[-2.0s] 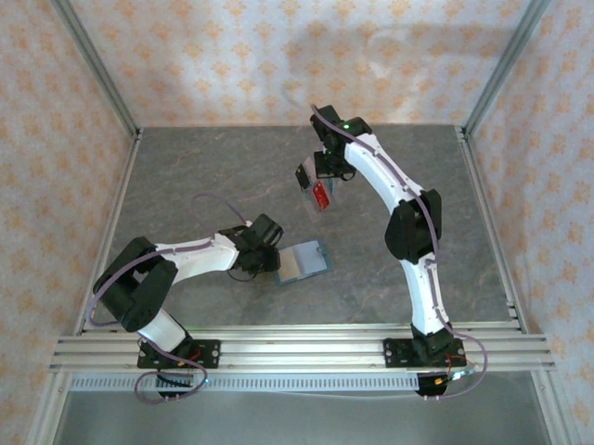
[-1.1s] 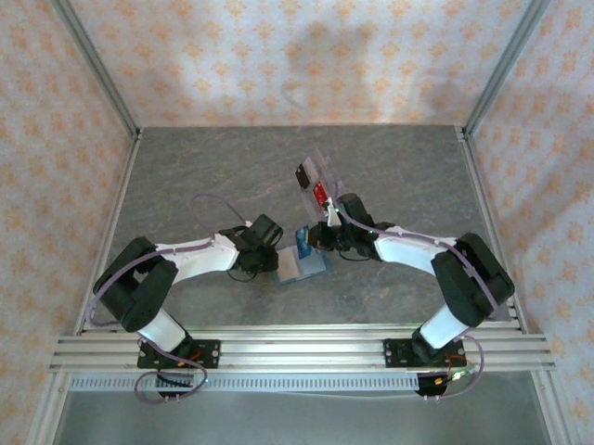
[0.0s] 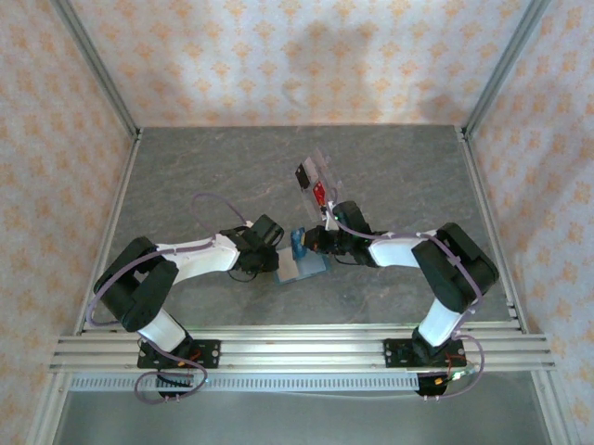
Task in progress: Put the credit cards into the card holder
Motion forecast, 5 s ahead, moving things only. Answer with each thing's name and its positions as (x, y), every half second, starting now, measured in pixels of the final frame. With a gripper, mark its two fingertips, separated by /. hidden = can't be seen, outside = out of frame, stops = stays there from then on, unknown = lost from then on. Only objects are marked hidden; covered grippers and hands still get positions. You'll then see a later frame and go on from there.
blue credit card: (298, 244) (296, 247) (297, 256) (297, 259) (296, 261) (292, 262) (290, 264) stops
robot's right gripper: (303, 241)/(303, 241) (301, 244)/(301, 244) (303, 254)/(303, 254) (303, 257)/(303, 257) (302, 260)/(302, 260) (298, 260)/(298, 260) (292, 262)/(292, 262) (293, 259)/(301, 260) (294, 248)/(294, 248) (299, 259)/(299, 259) (295, 258)/(295, 258)

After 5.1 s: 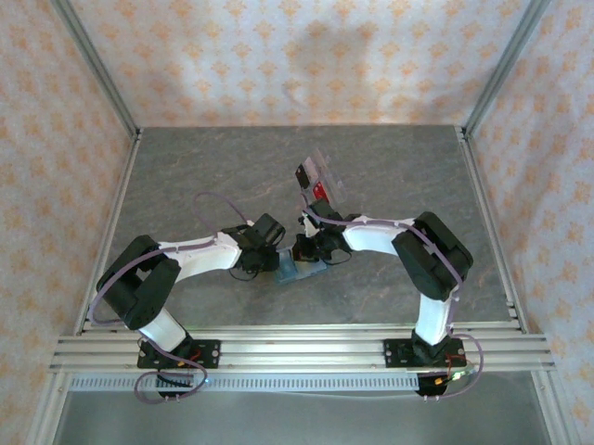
robot's left gripper: (266, 265)/(272, 265) (265, 265)/(272, 264) (265, 265)/(272, 264) (265, 265)/(272, 264) (265, 265)/(272, 264) (265, 265)/(272, 264) (265, 265)/(272, 264) (265, 265)/(272, 264) (265, 265)/(272, 264) (264, 264)/(273, 263) (253, 270)/(265, 268)
robot's right gripper: (294, 258)/(295, 259) (293, 257)/(297, 258) (299, 241)/(305, 240) (305, 247)/(314, 245) (306, 248)/(312, 246) (307, 248)/(307, 248) (301, 247)/(301, 247) (286, 249)/(291, 249) (278, 249)/(287, 252) (271, 239)/(281, 244) (285, 235)/(291, 237)

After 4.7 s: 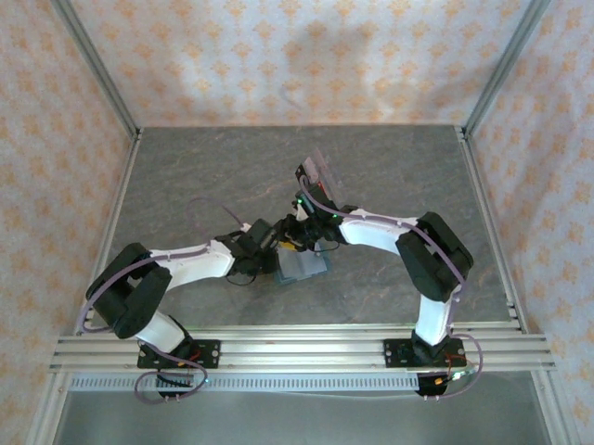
red credit card: (320, 195) (320, 195) (320, 195) hidden (320, 195) (320, 195) (319, 195) (319, 193) (320, 187) (317, 214) (309, 230)
robot's left gripper: (263, 265)/(273, 263) (250, 268)/(263, 266) (253, 261)/(268, 259) (262, 258)/(277, 256) (263, 262)/(277, 261) (265, 263)/(278, 262) (268, 263)/(280, 262) (267, 263)/(280, 262) (265, 263)/(278, 262) (271, 256)/(284, 256) (267, 263)/(278, 263)
robot's right gripper: (272, 239)/(282, 244) (291, 243)/(293, 244) (284, 258)/(285, 258) (304, 207)/(312, 208) (316, 184)/(325, 183) (321, 190)/(329, 189) (321, 193)/(323, 192) (320, 191)/(320, 191) (320, 180)/(320, 180) (320, 210)/(320, 210) (310, 237)/(310, 237)

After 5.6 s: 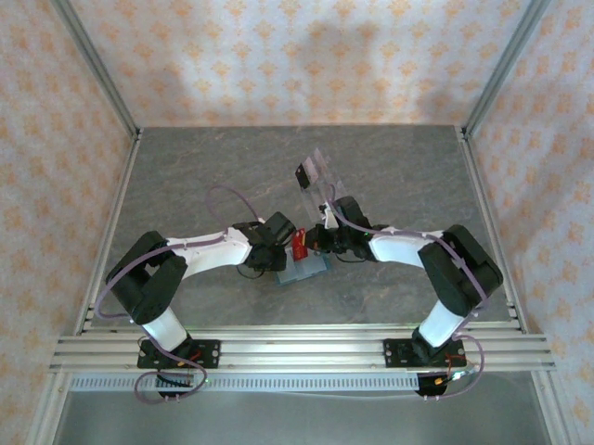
red credit card: (299, 244) (298, 247) (297, 256) (297, 262) (293, 264) stops
robot's left gripper: (268, 263)/(278, 263) (268, 263)/(278, 263) (268, 263)/(278, 263) (268, 263)/(278, 263) (268, 263)/(278, 263) (268, 263)/(279, 263) (269, 251)/(272, 251) (270, 260)/(270, 260) stops
robot's right gripper: (304, 241)/(304, 241) (304, 243)/(304, 243) (303, 254)/(303, 254) (305, 262)/(305, 262) (300, 261)/(300, 261) (296, 262)/(296, 262) (294, 262)/(295, 262) (295, 262)/(301, 263) (294, 252)/(301, 252) (304, 253)/(304, 253) (298, 257)/(298, 257)

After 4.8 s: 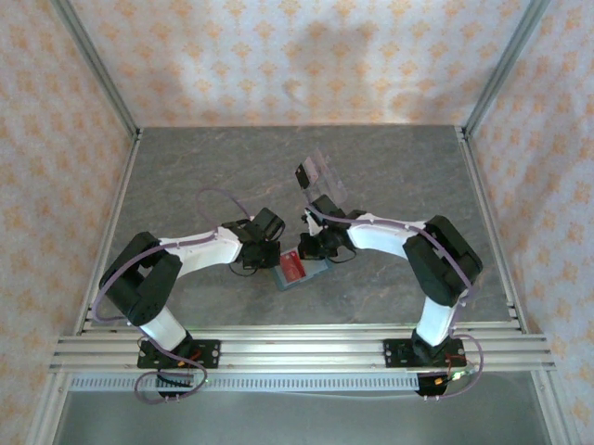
robot's right gripper: (302, 256)/(302, 256) (295, 259)/(295, 259) (300, 257)/(300, 257) (298, 257)/(298, 257) (295, 259)/(295, 259) (295, 259)/(295, 259) (295, 259)/(295, 259) (296, 259)/(296, 259) (296, 261)/(296, 261) (304, 242)/(309, 242) (308, 253)/(316, 252)

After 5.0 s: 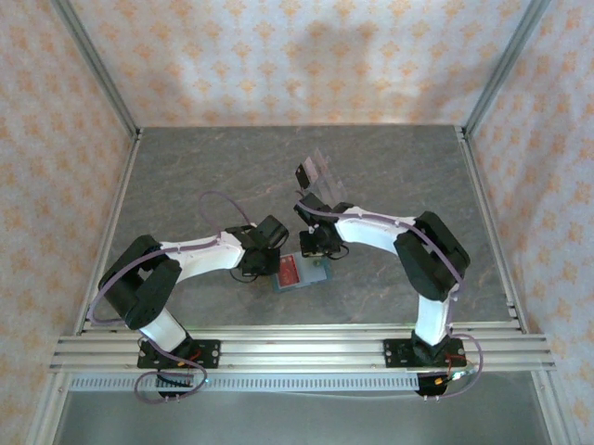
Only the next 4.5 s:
robot's left gripper: (269, 269)/(269, 269) (269, 269)/(269, 269) (269, 269)/(269, 269) (269, 269)/(269, 269) (269, 269)/(269, 269) (269, 270)/(269, 270) (269, 269)/(269, 269) (260, 271)/(265, 270) (258, 262)/(269, 260) (270, 266)/(281, 266)
robot's right gripper: (308, 253)/(316, 252) (309, 254)/(313, 253) (307, 256)/(307, 256) (298, 256)/(298, 256) (287, 259)/(294, 262) (283, 255)/(292, 259) (280, 257)/(289, 263) (274, 255)/(284, 262) (280, 250)/(292, 255) (306, 291)/(306, 291)

